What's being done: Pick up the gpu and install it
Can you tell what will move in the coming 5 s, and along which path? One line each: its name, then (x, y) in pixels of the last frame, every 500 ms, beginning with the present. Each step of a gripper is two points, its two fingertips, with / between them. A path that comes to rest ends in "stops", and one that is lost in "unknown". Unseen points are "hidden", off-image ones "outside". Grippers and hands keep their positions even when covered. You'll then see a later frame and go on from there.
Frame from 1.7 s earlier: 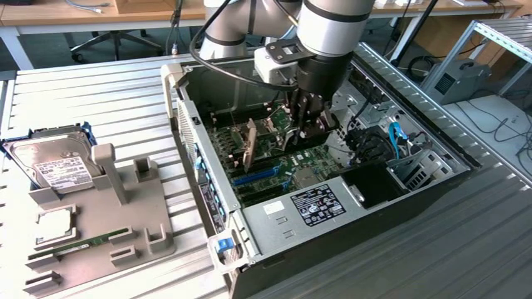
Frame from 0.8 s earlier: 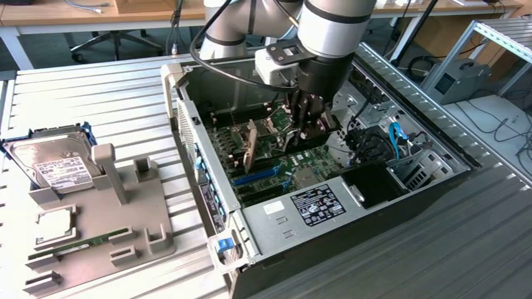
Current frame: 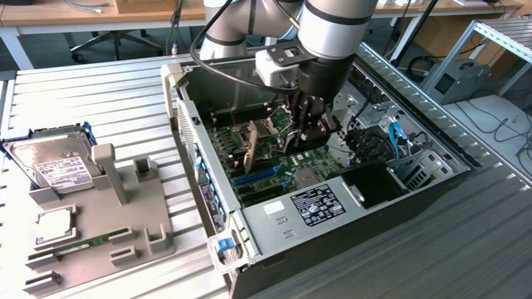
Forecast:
graphics card with metal bracket: (293, 140) (290, 142) (289, 143) (288, 144) (288, 144) (287, 145) stops

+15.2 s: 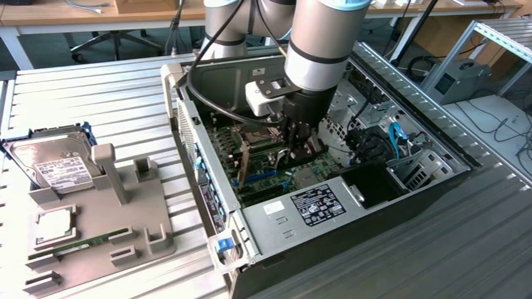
graphics card with metal bracket: (283, 160) (283, 160) (283, 161) (282, 162) (281, 162) (279, 163) (272, 163) (265, 163) (258, 163) (253, 166) (251, 167)
gripper: (287, 152)/(291, 159) (287, 153)/(291, 160) (287, 153)/(291, 160) (286, 154)/(291, 161) (286, 155)/(290, 162) (284, 154)/(288, 161) (278, 152)/(282, 158) (272, 151)/(276, 157) (266, 154)/(270, 160) (261, 157)/(264, 163) (259, 159)/(262, 165)

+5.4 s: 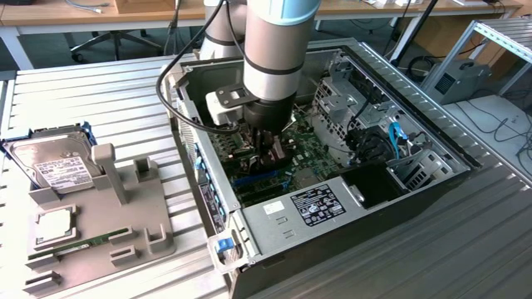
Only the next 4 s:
gripper: (259, 159)/(262, 166) (259, 159)/(262, 166) (259, 160)/(262, 167) (259, 161)/(262, 168) (259, 162)/(262, 168) (258, 162)/(262, 169) (257, 159)/(263, 171) (258, 153)/(265, 165) (259, 146)/(265, 158)

